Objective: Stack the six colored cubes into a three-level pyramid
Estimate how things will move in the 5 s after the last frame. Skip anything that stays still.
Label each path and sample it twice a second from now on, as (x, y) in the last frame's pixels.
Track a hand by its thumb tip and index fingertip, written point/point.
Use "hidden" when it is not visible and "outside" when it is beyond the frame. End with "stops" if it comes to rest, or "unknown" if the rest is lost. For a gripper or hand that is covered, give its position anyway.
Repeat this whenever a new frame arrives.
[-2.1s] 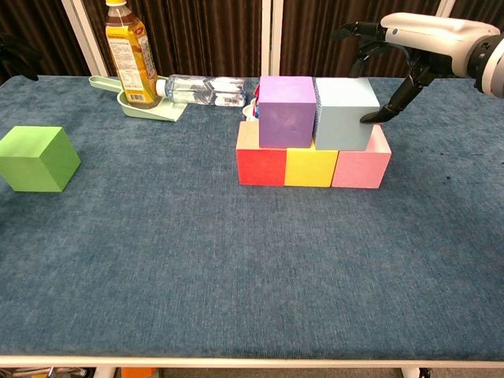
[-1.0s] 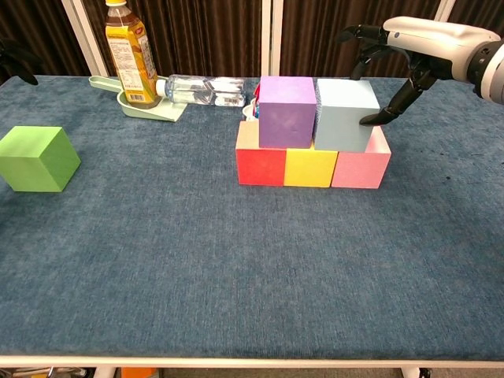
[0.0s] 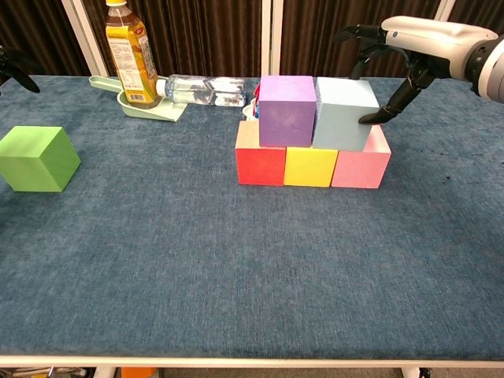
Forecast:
left robot hand: (0, 122)/(44, 70) (0, 121)/(44, 69) (0, 118)/(42, 66) (0, 113)/(32, 59) (0, 114)/(26, 58) (0, 115)/(26, 60) stops
right robot hand: (359, 121)/(332, 42) (360, 127)/(330, 46) (355, 130)/(322, 44) (319, 114)/(290, 24) (297, 113)/(274, 26) (296, 111)/(273, 23) (298, 111)/(274, 23) (299, 114)/(274, 27) stops

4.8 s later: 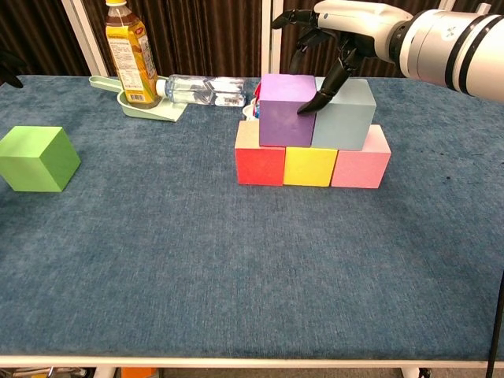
left robot hand: (0, 118)/(26, 64) (0, 117)/(27, 62) (0, 118)/(28, 64) (0, 118)/(27, 64) (0, 118)/(43, 67) (88, 161)/(114, 127) (167, 169)/(184, 158) (187, 182)/(202, 173) (197, 186)/(212, 179) (208, 187)/(221, 180) (212, 186)/(226, 179)
right robot hand: (298, 113)/(272, 27) (301, 113)/(276, 29) (300, 114)/(276, 33) (296, 113)/(269, 29) (325, 72)/(307, 0) (423, 35)/(415, 0) (487, 11)/(486, 0) (488, 11)/(487, 0) (491, 16)/(489, 0) (494, 21)/(491, 0) (495, 27)/(492, 0)

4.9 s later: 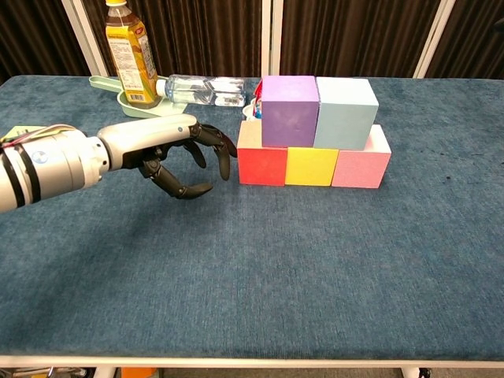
left robot hand: (212, 186)/(226, 180) (214, 185)/(227, 179) (189, 167)/(202, 158) (106, 119)/(119, 77) (43, 87)/(52, 19) (35, 95)/(47, 30) (33, 101)/(50, 38) (36, 106)/(53, 43) (45, 115)/(62, 54) (46, 119)/(64, 59) (43, 121)/(62, 62)
right robot hand: (495, 26)/(492, 0) (494, 32)/(491, 0) (493, 47)/(489, 0) (461, 97)/(454, 29) (406, 139)/(398, 66) (388, 144)/(377, 72) (382, 145)/(367, 74) (382, 125)/(374, 51) (406, 110)/(391, 30) (409, 127)/(392, 54) (399, 148)/(377, 81)

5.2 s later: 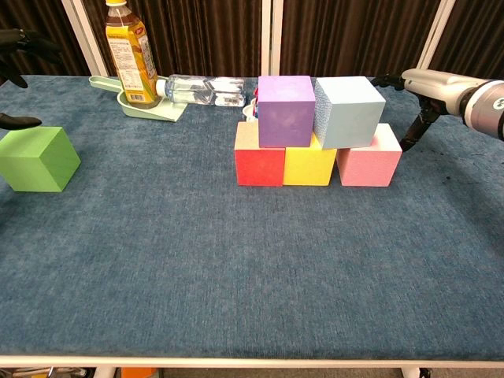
pink cube: (368, 154) (358, 155) (354, 155) stops
right robot hand: (391, 154)/(365, 88) (380, 151)/(357, 89) (376, 156)/(354, 91) (384, 148)/(360, 82) (400, 135)/(371, 65) (376, 133)/(348, 58) (353, 128)/(330, 54) (351, 122)/(332, 47) (353, 127)/(332, 51) (348, 128)/(328, 52) (346, 128)/(327, 53)

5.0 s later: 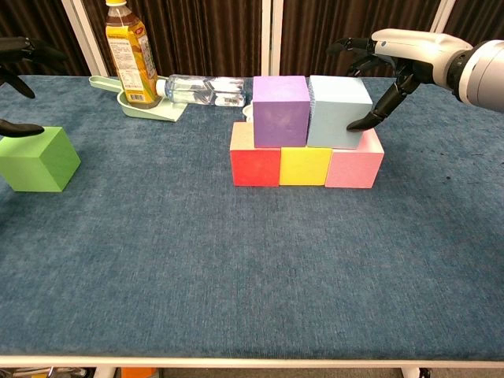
green cube: (39, 158) (39, 158) (39, 158) (39, 158) (39, 158) (39, 158) (40, 157) (64, 126) (118, 56) (239, 39) (284, 45)
left robot hand: (44, 130)/(65, 70) (44, 131)/(65, 72) (42, 133)/(64, 74) (41, 132)/(64, 74) (46, 157)/(74, 95) (34, 152)/(61, 87) (22, 161)/(48, 103) (51, 124)/(74, 63) (104, 50)/(124, 10) (233, 23)/(247, 0) (287, 36)/(298, 0)
right robot hand: (346, 128)/(327, 53) (346, 128)/(326, 52) (344, 130)/(323, 54) (345, 132)/(320, 56) (341, 109)/(318, 23) (358, 59)/(338, 3) (370, 44)/(353, 0) (379, 43)/(362, 0) outside outside outside

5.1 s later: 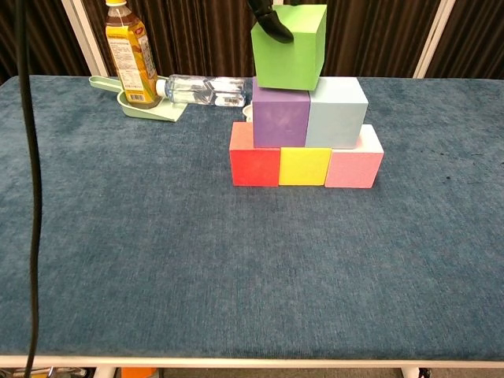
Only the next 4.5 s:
green cube: (289, 46) (282, 56) (284, 58) (284, 57) (284, 57) (284, 57) (284, 57) (284, 57) (280, 41) (291, 25)
left robot hand: (293, 39)/(303, 0) (287, 49)/(299, 0) (288, 52)/(299, 0) (278, 44)/(290, 0) (85, 28)/(106, 0) outside outside outside outside outside
right robot hand: outside outside outside outside outside (331, 25)/(315, 0) (285, 59)/(272, 0) (279, 62)/(266, 0) (276, 39)/(264, 0) (292, 24)/(277, 0)

